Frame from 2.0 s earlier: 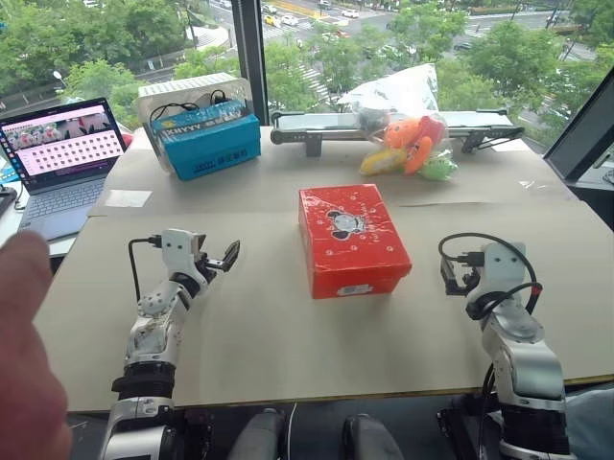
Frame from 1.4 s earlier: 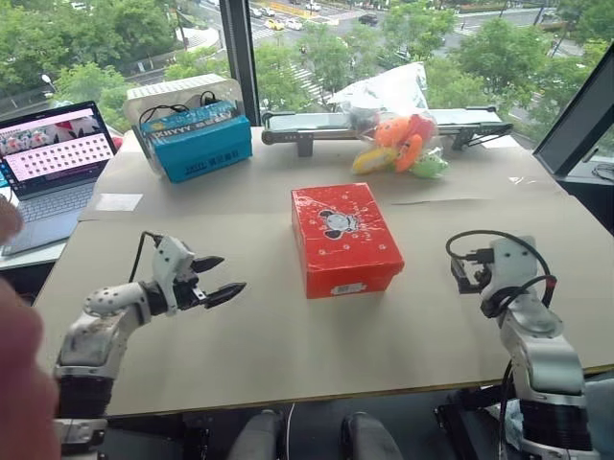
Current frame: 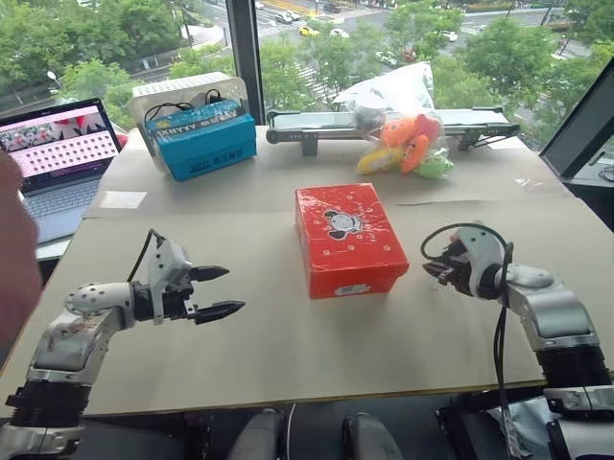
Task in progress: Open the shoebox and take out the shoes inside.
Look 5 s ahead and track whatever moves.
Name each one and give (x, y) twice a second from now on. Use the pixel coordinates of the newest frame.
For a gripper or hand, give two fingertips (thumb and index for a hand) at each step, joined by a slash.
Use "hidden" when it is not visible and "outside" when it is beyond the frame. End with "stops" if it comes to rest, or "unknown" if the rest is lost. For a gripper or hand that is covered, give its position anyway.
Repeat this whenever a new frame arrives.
red shoebox: (344, 241) (344, 241) (342, 240) (338, 218) (287, 219) (287, 220) (301, 240) (300, 240) (276, 241) (263, 233) (245, 230)
brown shoe: hidden hidden hidden (360, 241) hidden hidden hidden hidden hidden (279, 244) (271, 243)
left gripper: (230, 271)/(246, 303) (239, 264)/(255, 295) (240, 262)/(256, 293) (228, 264)/(246, 295) (209, 249)/(230, 283) (200, 243)/(222, 277) (200, 230)/(223, 265) (194, 228)/(218, 263) (189, 227)/(214, 262) (172, 225)/(201, 260) (109, 219)/(145, 256)
right gripper: (422, 265)/(442, 246) (401, 250)/(413, 243) (394, 248)/(398, 243) (380, 196)/(384, 192) (303, 200)/(307, 195) (311, 194)/(315, 189) (344, 210)/(348, 206) (350, 223)/(353, 220) (316, 244)/(320, 239) (284, 207)/(287, 202) (218, 192)/(220, 187)

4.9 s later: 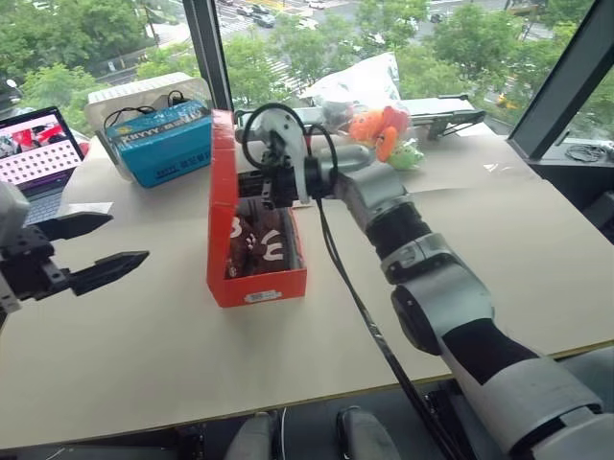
red shoebox: (253, 231) (213, 227) (219, 238) (226, 247) (224, 248) (222, 249) (222, 249) (222, 249) (226, 249) stops
left gripper: (114, 217)/(150, 252) (88, 231)/(128, 271) (118, 239)/(152, 277) (163, 240)/(190, 274) (183, 230)/(208, 263) (204, 221)/(226, 251) (206, 225)/(228, 256) (210, 238)/(232, 268) (210, 241)/(230, 274) (201, 234)/(223, 268) (198, 228)/(220, 264)
right gripper: (226, 187)/(228, 181) (183, 213)/(187, 209) (225, 210)/(228, 206) (302, 208)/(306, 205) (275, 224)/(284, 215) (247, 239)/(262, 225) (249, 249)/(264, 233) (249, 251)/(264, 235) (270, 244)/(278, 233) (255, 247)/(268, 236) (260, 246)/(269, 237)

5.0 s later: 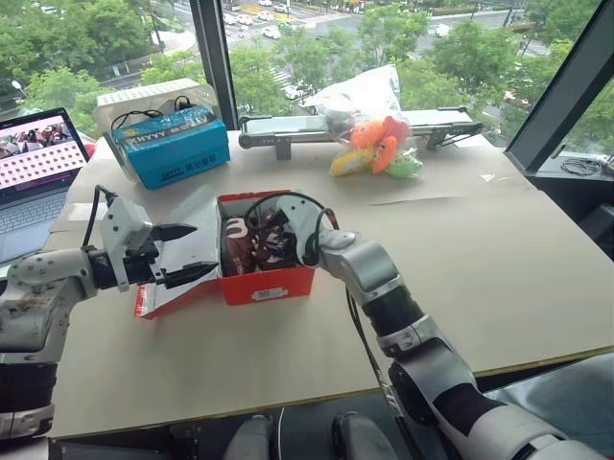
red shoebox: (227, 249) (230, 257) (266, 247) (269, 247) (273, 247) (273, 247) (273, 247) (269, 247) (261, 251) (260, 252) (254, 255)
brown shoe: (277, 242) (278, 241) (313, 205) (394, 228) (433, 236) (439, 241) (440, 241) hidden (440, 241) stops
brown shoe: (239, 246) (241, 250) (273, 242) (275, 241) (280, 241) (280, 241) (280, 241) (276, 241) (269, 244) (268, 244) (261, 246)
left gripper: (198, 228)/(220, 264) (199, 222)/(221, 258) (202, 216)/(226, 251) (211, 224)/(232, 261) (216, 224)/(236, 261) (220, 224)/(240, 261) (226, 223)/(245, 259) (226, 226)/(244, 263) (224, 230)/(243, 267) (220, 229)/(241, 265) (218, 229)/(240, 265)
right gripper: (260, 246)/(269, 237) (263, 249)/(269, 241) (311, 200)/(316, 195) (393, 223)/(398, 218) (434, 231)/(437, 226) (467, 244)/(477, 237) (370, 181)/(376, 173) (315, 213)/(324, 208) (323, 199)/(331, 194) (286, 206)/(294, 200) (256, 226)/(264, 219)
hand on the left: outside outside outside outside (123, 42)/(144, 196) (48, 59)/(62, 180) outside outside outside outside outside

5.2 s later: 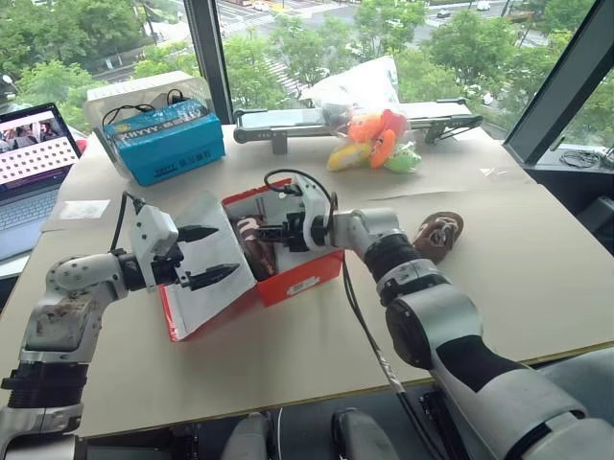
red shoebox: (250, 257) (248, 259) (250, 258) (276, 230) (309, 222) (307, 223) (298, 226) (319, 230) stops
brown shoe: (256, 247) (254, 249) (256, 247) (271, 201) (304, 185) (308, 189) (305, 193) (337, 194) (344, 172) (397, 200) (449, 228)
left gripper: (218, 229)/(240, 265) (218, 229)/(240, 265) (218, 229)/(240, 265) (220, 227)/(242, 263) (225, 224)/(244, 260) (226, 225)/(246, 260) (226, 226)/(246, 260) (228, 223)/(247, 260) (229, 223)/(248, 261) (235, 225)/(254, 262) (240, 226)/(259, 263)
right gripper: (248, 236)/(256, 228) (257, 240)/(262, 233) (262, 233)/(265, 228) (280, 184)/(283, 180) (312, 169)/(315, 164) (317, 178)/(320, 173) (317, 184)/(321, 179) (352, 187)/(356, 182) (363, 162)/(366, 157) (413, 190)/(417, 186) (463, 219)/(467, 214)

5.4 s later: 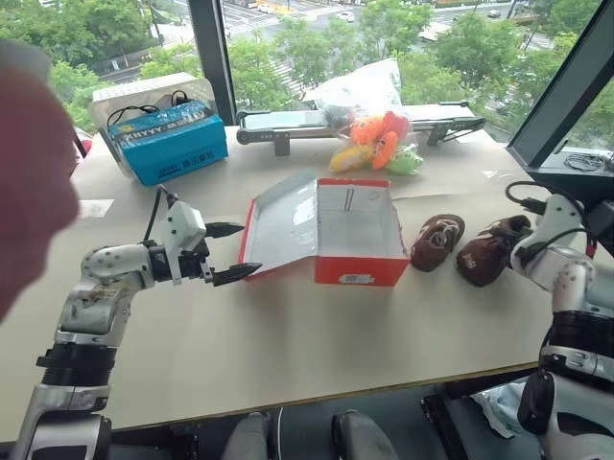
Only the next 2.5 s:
left gripper: (245, 227)/(263, 264) (252, 228)/(269, 266) (254, 227)/(271, 265) (258, 228)/(276, 264) (194, 249)/(225, 262) (155, 264)/(190, 261)
right gripper: (503, 241)/(508, 237) (498, 246)/(507, 232) (499, 257)/(514, 233) (470, 271)/(498, 251) (481, 282)/(509, 267) (488, 283)/(518, 268)
hand on the left: (53, 101)/(73, 206) outside outside outside outside (58, 291)/(5, 331)

